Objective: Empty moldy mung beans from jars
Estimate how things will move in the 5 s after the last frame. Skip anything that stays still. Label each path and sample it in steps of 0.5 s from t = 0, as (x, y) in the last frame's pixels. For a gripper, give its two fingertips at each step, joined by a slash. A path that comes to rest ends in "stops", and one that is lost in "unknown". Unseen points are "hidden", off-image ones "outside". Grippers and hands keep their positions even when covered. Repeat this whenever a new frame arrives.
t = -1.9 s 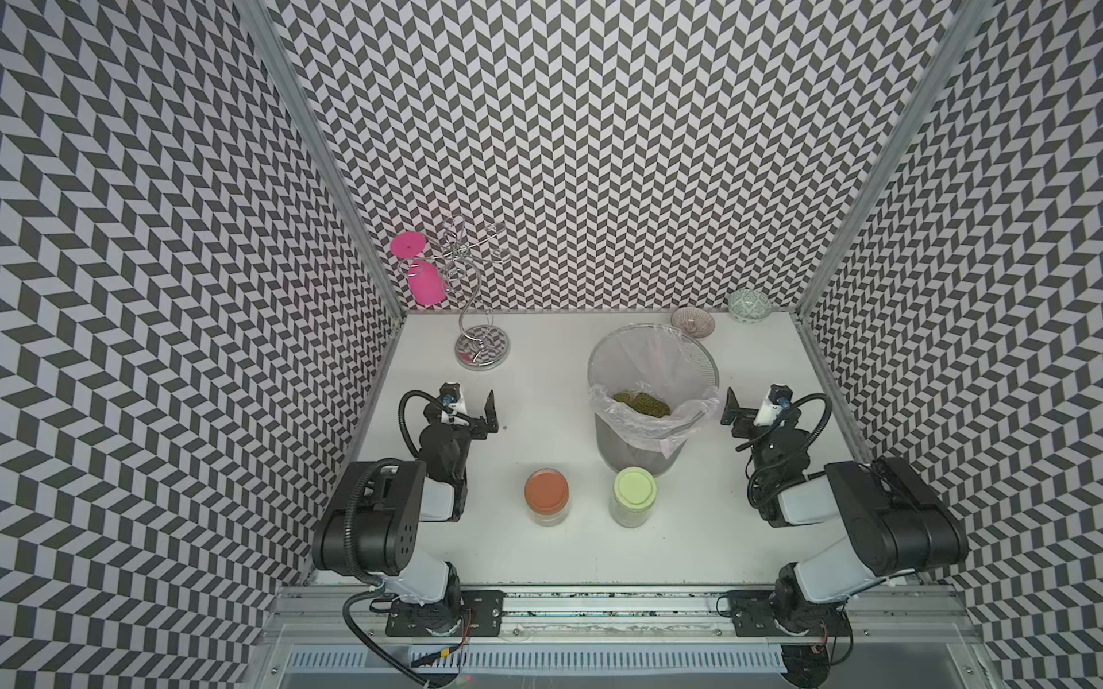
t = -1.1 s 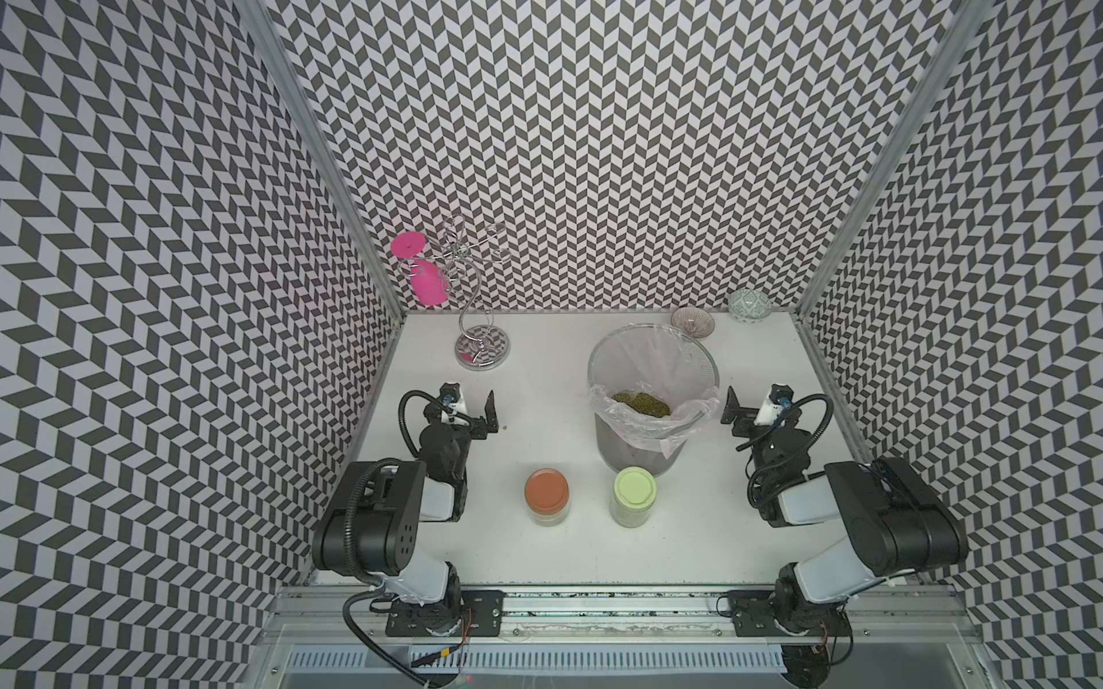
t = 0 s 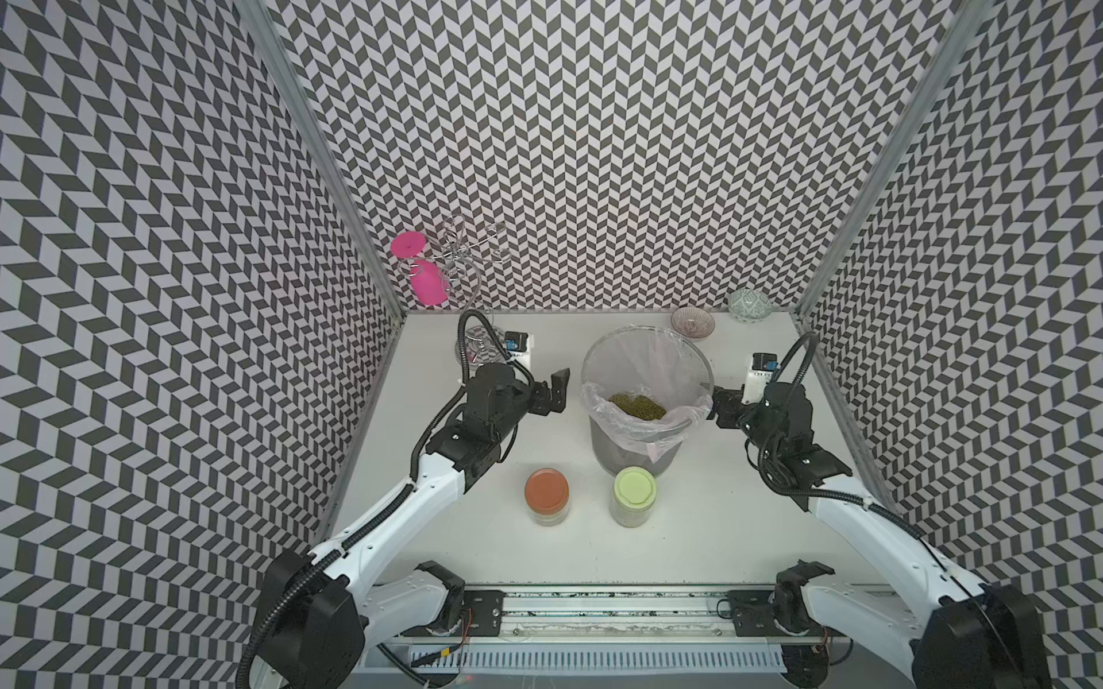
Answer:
mesh trash bin with plastic liner: (645, 396) (620, 396) (591, 367) (578, 351) (565, 336) stops
clear glass mung bean jar: (632, 500) (632, 500) (632, 500) (632, 500) (632, 500) (632, 500) hidden (626, 496) (626, 496) (612, 488) (603, 482)
light green jar lid: (634, 487) (634, 487) (634, 487) (634, 487) (634, 487) (634, 487) hidden (626, 482) (626, 482) (610, 471) (600, 462)
robot's left gripper: (523, 365)/(566, 371) (546, 379)/(587, 388) (547, 380)/(589, 391) (564, 375)/(606, 396) (630, 456)/(662, 497) (631, 472)/(663, 513) (622, 456)/(659, 495) (612, 454)/(649, 489) (615, 461)/(649, 494) (603, 458)/(633, 483) (590, 450)/(620, 470)
robot's right gripper: (700, 385)/(739, 388) (656, 446)/(686, 444) (613, 423)/(638, 423) (602, 373)/(625, 371) (647, 437)/(673, 429) (666, 445)/(695, 448) (656, 450)/(686, 451) (653, 450)/(681, 449) (650, 458)/(677, 452) (652, 479)/(676, 457) (627, 511)/(645, 470)

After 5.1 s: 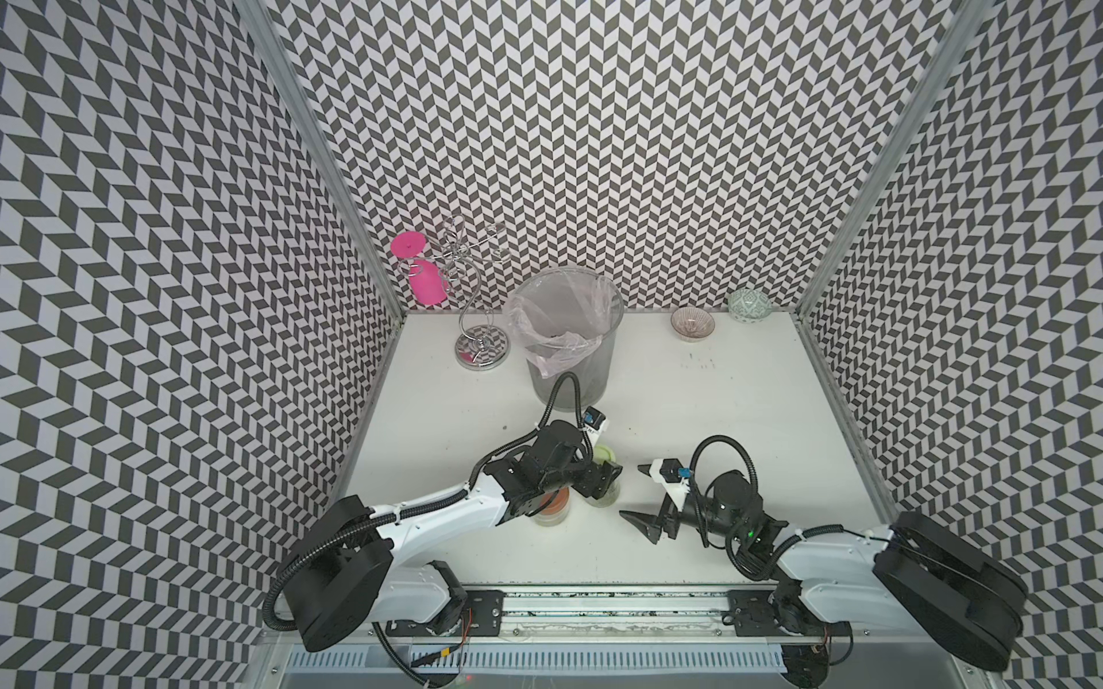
clear glass mung bean jar: (601, 481) (605, 471) (608, 466) (608, 464) (614, 468) (619, 472) (625, 473) (627, 474) (627, 476) (628, 475) (630, 467)
light green jar lid: (598, 460) (596, 451) (595, 446) (596, 445) (602, 450) (609, 456) (613, 457) (615, 459) (615, 460) (616, 459) (620, 447)
robot's left gripper: (591, 451)/(620, 471) (590, 448)/(618, 466) (594, 441)/(621, 459) (592, 436)/(619, 454) (590, 423)/(620, 452) (595, 430)/(610, 476) (613, 441)/(618, 495) (620, 436)/(626, 487) (619, 434)/(628, 483) (624, 445)/(629, 482) (621, 430)/(635, 457)
robot's right gripper: (620, 513)/(637, 471) (594, 496)/(610, 451) (590, 491)/(607, 447) (586, 483)/(599, 447) (591, 493)/(601, 458) (609, 495)/(613, 456) (616, 503)/(610, 464) (618, 508)/(611, 470) (617, 512)/(609, 472) (615, 511)/(610, 471) (607, 491)/(623, 454)

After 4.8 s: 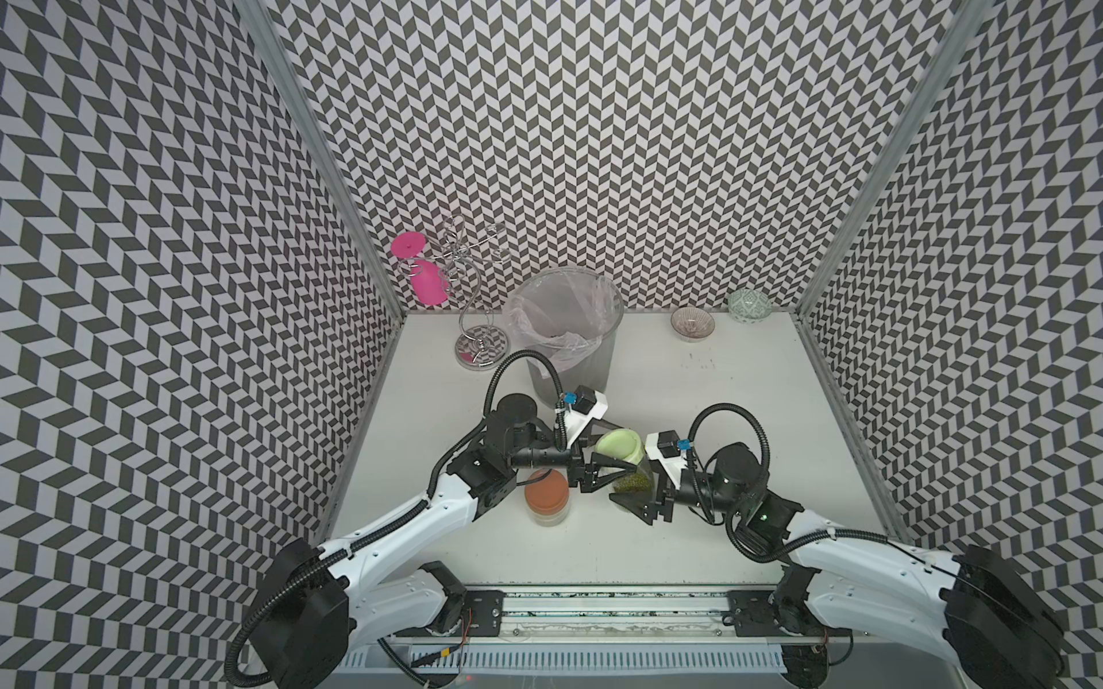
mesh trash bin with plastic liner: (565, 336) (565, 336) (565, 336) (565, 336) (565, 336) (565, 336) (565, 336) (565, 336) (568, 337) (592, 349) (621, 380)
clear glass mung bean jar: (629, 469) (632, 465) (632, 463) (630, 463) (633, 463) (640, 462) (640, 435) (638, 412) (642, 400) (652, 401) (658, 381)
light green jar lid: (619, 450) (622, 443) (620, 438) (598, 417) hidden hidden (515, 451) stops
robot's left gripper: (624, 433)/(634, 464) (619, 429)/(637, 448) (615, 425)/(637, 440) (587, 407)/(614, 410) (541, 414)/(570, 411) (503, 450)/(534, 439) (500, 433)/(540, 423) (498, 324)/(544, 318) (519, 321)/(544, 319) (538, 322)/(548, 323) (575, 346)/(583, 348)
robot's right gripper: (609, 497)/(617, 458) (607, 485)/(630, 450) (607, 480)/(632, 446) (605, 479)/(630, 442) (612, 491)/(635, 453) (622, 484)/(646, 447) (617, 461)/(641, 426) (612, 415)/(637, 381) (619, 425)/(644, 390) (629, 424)/(654, 391) (637, 396)/(666, 361)

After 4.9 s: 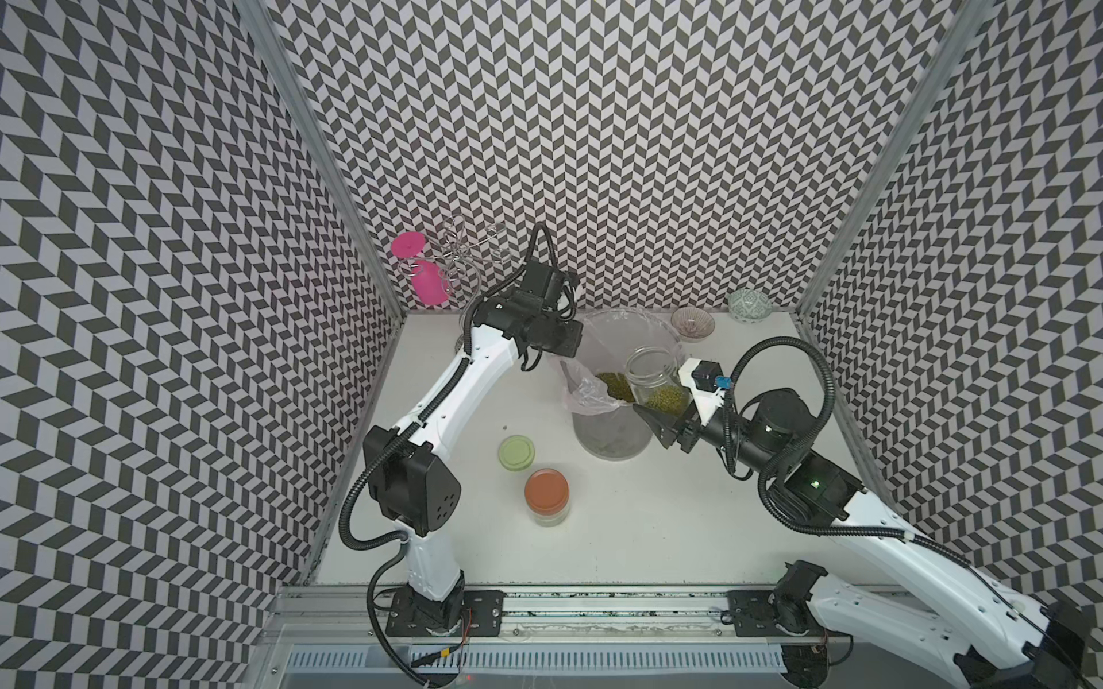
clear glass mung bean jar: (658, 382) (657, 374) (655, 365) (643, 354) (640, 358) (639, 360) (641, 369) (644, 373) (647, 376) (649, 378) (642, 371)
robot's left gripper: (570, 340)/(578, 342) (564, 344)/(606, 360) (562, 311)/(598, 346) (600, 322)/(626, 363) (621, 343)/(641, 383) (629, 354)/(641, 383) (641, 371)/(645, 382) (640, 363)/(650, 390) (649, 371)/(654, 386) (652, 377)/(655, 386) (635, 375)/(638, 381)
robot's right gripper: (635, 404)/(662, 370) (635, 381)/(664, 347) (636, 387)/(660, 351) (625, 376)/(646, 338) (627, 386)/(646, 347) (629, 386)/(647, 346) (635, 393)/(653, 352) (639, 393)/(658, 351) (638, 395)/(657, 353) (637, 396)/(655, 353) (638, 385)/(667, 331)

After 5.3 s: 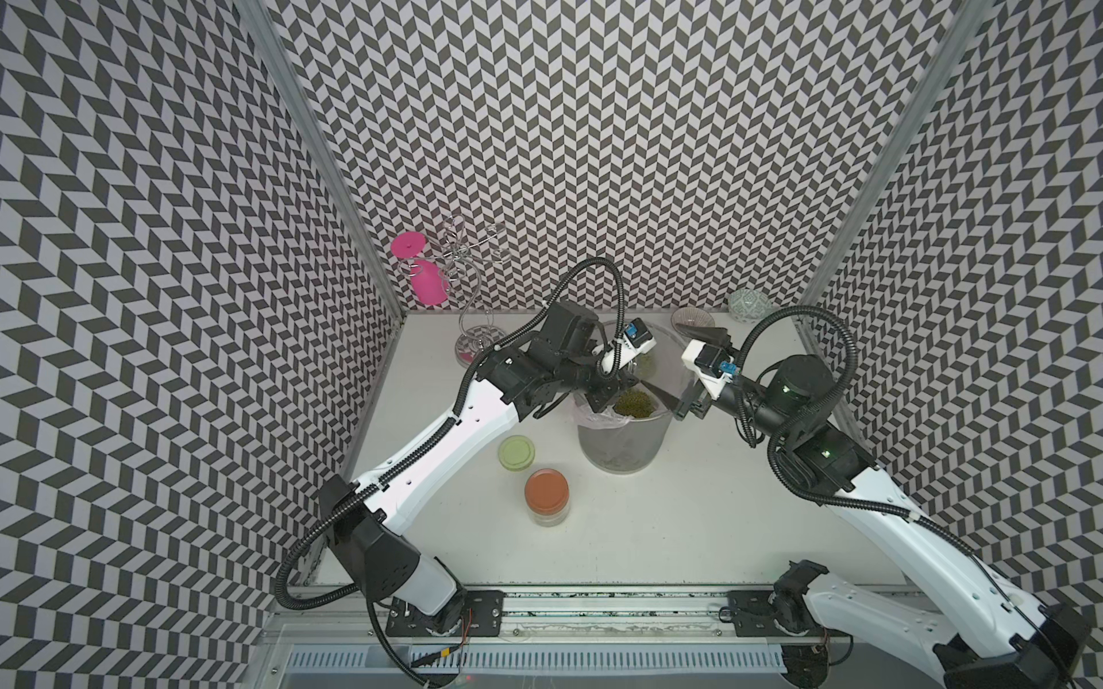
clear glass mung bean jar: (632, 362) (615, 336) (622, 332) (631, 334) (634, 334) (637, 337) (646, 334) (657, 336) (650, 357) (639, 358) (632, 360)
robot's left gripper: (633, 376)/(636, 381) (615, 350)/(618, 354) (625, 343)/(629, 348) (632, 347)/(635, 351) (637, 347)/(640, 352) (633, 340)/(650, 367) (624, 334)/(652, 371) (597, 332)/(631, 366) (583, 336)/(619, 366) (581, 343)/(616, 372) (573, 350)/(609, 378)
robot's right gripper: (642, 380)/(674, 328) (645, 330)/(672, 319) (646, 315)/(647, 332) (645, 305)/(633, 329) (648, 301)/(636, 323) (648, 306)/(638, 328) (662, 306)/(656, 329) (670, 307)/(676, 327) (662, 316)/(683, 325) (642, 321)/(668, 320) (614, 341)/(646, 330)

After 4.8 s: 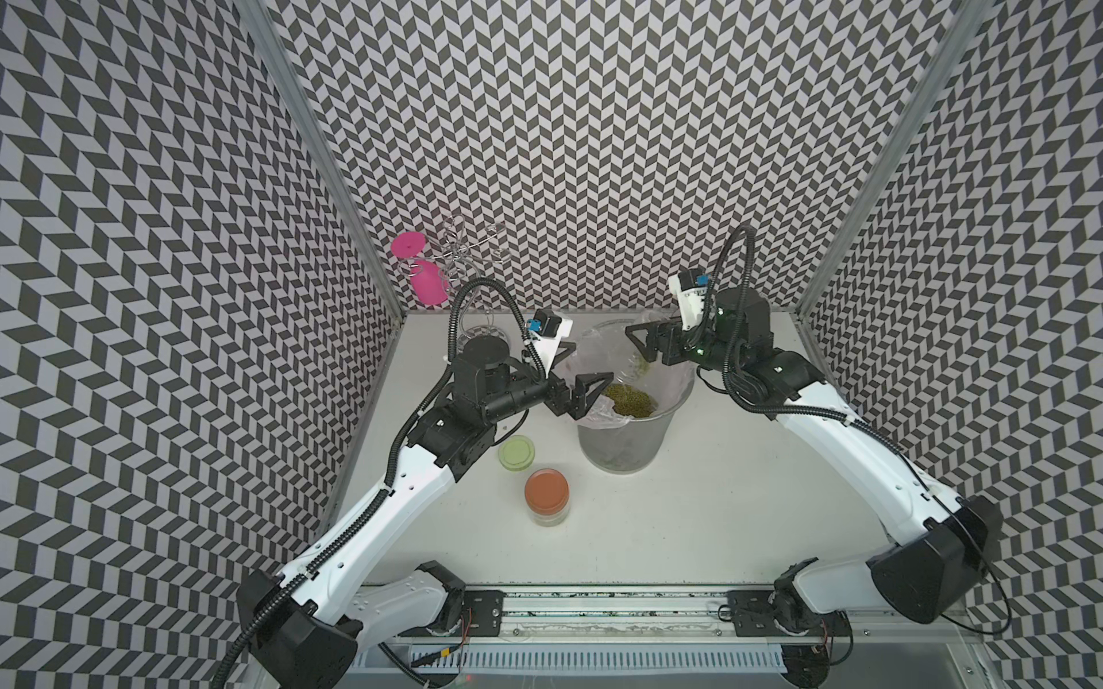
clear glass mung bean jar: (636, 360) (626, 361) (616, 364) (613, 369) (628, 344) (627, 329) (624, 377) (668, 326) (670, 319) (651, 337) (637, 350)
robot's left gripper: (576, 348)/(612, 376) (570, 354)/(606, 381) (566, 359)/(602, 387) (561, 361)/(598, 389) (558, 361)/(595, 389) (560, 360)/(597, 388) (561, 363)/(598, 390) (561, 363)/(598, 390) (571, 363)/(603, 392) (586, 362)/(612, 390) (600, 356)/(621, 379)
robot's right gripper: (626, 330)/(657, 324) (612, 344)/(648, 328) (593, 340)/(633, 317) (596, 350)/(634, 325) (609, 328)/(654, 308) (603, 316)/(646, 297) (600, 356)/(636, 335) (621, 326)/(663, 312) (646, 303)/(684, 295) (638, 316)/(666, 311) (635, 322)/(650, 315)

